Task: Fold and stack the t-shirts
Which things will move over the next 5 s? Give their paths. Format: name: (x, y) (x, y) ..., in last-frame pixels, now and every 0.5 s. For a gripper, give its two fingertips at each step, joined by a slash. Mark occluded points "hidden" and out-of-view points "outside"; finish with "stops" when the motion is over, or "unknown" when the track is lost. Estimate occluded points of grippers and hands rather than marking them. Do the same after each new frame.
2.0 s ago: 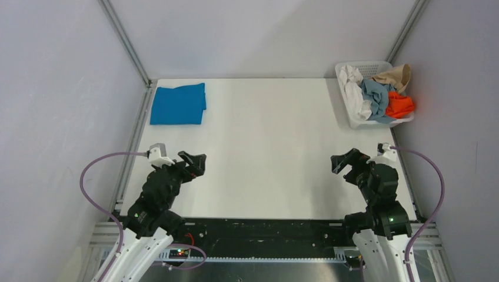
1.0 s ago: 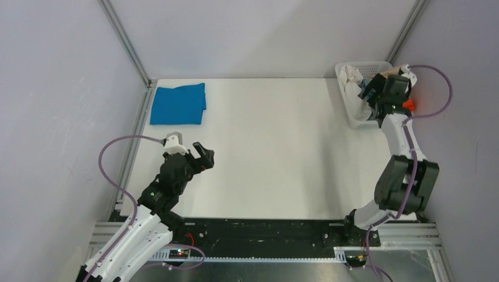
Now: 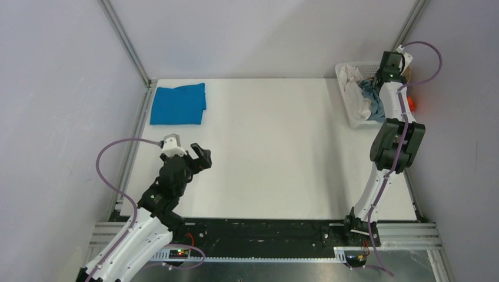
grey-blue t-shirt: (377, 100) (392, 64) (342, 78) (281, 113) (263, 146) (282, 163) stops
robot's left gripper: (188, 157)/(208, 150) (187, 157)/(208, 150) (189, 157)/(209, 151) (190, 158)/(208, 152) (187, 166)/(205, 157) (195, 173)/(213, 164) (197, 176)/(215, 167) (197, 176)/(215, 168) (203, 176)/(221, 169) (224, 169)/(242, 166) (248, 166)/(265, 166)
robot's right gripper: (382, 87)/(382, 87) (429, 19)/(429, 19) outside (281, 46)/(281, 46) (318, 117)/(334, 120) (295, 144)/(318, 145) (257, 178)/(278, 170) (273, 176)/(294, 170) (284, 172)/(292, 171) (290, 175)/(290, 175) (292, 173)/(292, 173)

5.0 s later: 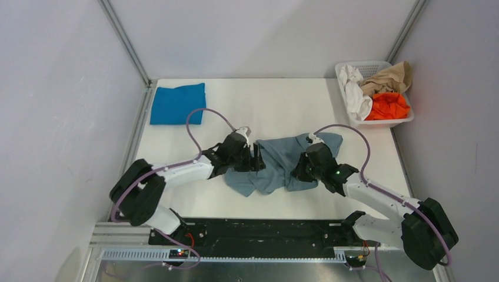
grey-blue t-shirt: (282, 163) (281, 163) (275, 153) (252, 139) (262, 155) (267, 152) stops
robot's left gripper: (249, 167)/(265, 166) (260, 164)/(260, 164) (220, 127)/(220, 127) (135, 115)/(135, 115) (123, 115)/(123, 115) (191, 121)/(212, 116) (181, 131)/(202, 121) (182, 194)/(200, 180) (183, 201)/(197, 191) (194, 190)/(194, 190) (194, 180)/(194, 180)
robot's right gripper: (292, 173)/(292, 173) (303, 167)/(303, 167) (341, 137)/(341, 137) (382, 104)/(382, 104) (390, 97)/(390, 97) (332, 85)/(347, 90) (326, 90)/(349, 96) (325, 139)/(344, 149) (328, 140)/(347, 151) (330, 142)/(350, 154) (320, 184)/(340, 196)

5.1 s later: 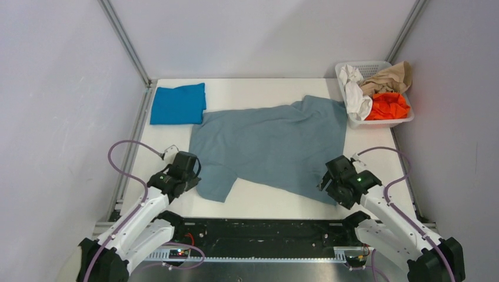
grey-blue t-shirt: (269, 150) (269, 149) (269, 148) (255, 155) (240, 163) (240, 174) (254, 174) (261, 167) (263, 159) stops
robot's left gripper: (193, 180)/(193, 180) (193, 177)/(193, 177) (194, 169)/(194, 169) (173, 126)/(173, 126) (82, 105)/(82, 105) (50, 77)/(50, 77) (197, 72)/(197, 72) (218, 86)/(218, 86) (217, 74)/(217, 74) (210, 74)/(228, 68) (215, 85)/(231, 75)
robot's right gripper: (321, 189)/(339, 201) (327, 195)/(334, 202) (326, 189)/(326, 189) (342, 131)/(342, 131) (415, 111)/(415, 111) (422, 113)/(422, 113) (348, 103)/(348, 103) (331, 103)/(331, 103) (332, 93)/(332, 93) (321, 79)/(337, 85) (295, 109)/(314, 114)

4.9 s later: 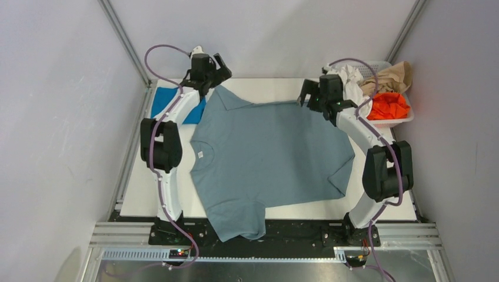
robot's left gripper: (214, 82)/(230, 72) (224, 104)/(237, 92) (226, 107)/(238, 95) (228, 107)/(239, 95) (231, 102)/(235, 97) (232, 103)/(232, 103) (238, 73)/(241, 69) (237, 88)/(252, 76) (232, 151)/(252, 147) (222, 162)/(241, 157) (222, 147)/(240, 140)
robot's right gripper: (299, 101)/(319, 105) (289, 132)/(308, 136) (290, 136)/(309, 141) (292, 138)/(310, 143) (294, 138)/(312, 142) (297, 138)/(316, 143) (298, 138)/(318, 143) (302, 134)/(322, 139) (308, 167)/(328, 174) (331, 171)/(348, 186) (334, 172)/(354, 185)

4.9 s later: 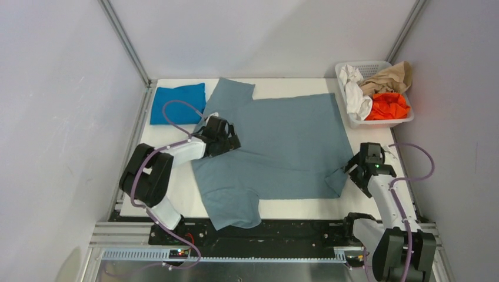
robot's left gripper: (220, 152)/(239, 145) (221, 143)/(238, 135) (220, 142)/(237, 134) (219, 139)/(236, 131) (217, 134)/(234, 126) (217, 133)/(234, 126) (217, 133)/(234, 126) (217, 133)/(234, 126) (216, 135)/(233, 128) (209, 147)/(229, 141) (204, 204)/(225, 202)
robot's right gripper: (347, 173)/(363, 189) (304, 173)/(325, 179) (309, 170)/(328, 180) (345, 168)/(360, 185) (312, 181)/(328, 182) (314, 177)/(323, 178) (314, 174)/(321, 175) (326, 174)/(326, 174) (349, 190)/(349, 190) (345, 190)/(345, 190) (342, 189)/(342, 189)

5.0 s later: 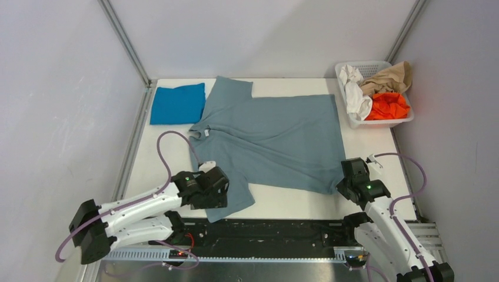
grey-blue t-shirt: (261, 144) (261, 144) (261, 144) (261, 144) (261, 143) (261, 144) (266, 139) (268, 132) (266, 129) stops
robot's left gripper: (204, 206)/(224, 204) (206, 216)/(221, 216) (216, 216)/(219, 216) (218, 215)/(218, 215) (212, 205)/(212, 205) (211, 202)/(211, 202) (213, 160)/(213, 160) (209, 129)/(209, 129) (208, 112)/(208, 112) (199, 110)/(219, 104) (183, 149)/(204, 140)
robot's right gripper: (342, 189)/(342, 189) (340, 187)/(340, 187) (340, 188)/(340, 188) (339, 188)/(339, 188) (335, 189)/(335, 189) (332, 192)/(332, 192) (333, 171)/(333, 171) (337, 150)/(337, 150) (342, 134)/(342, 134) (335, 122)/(345, 133) (338, 149)/(354, 164)

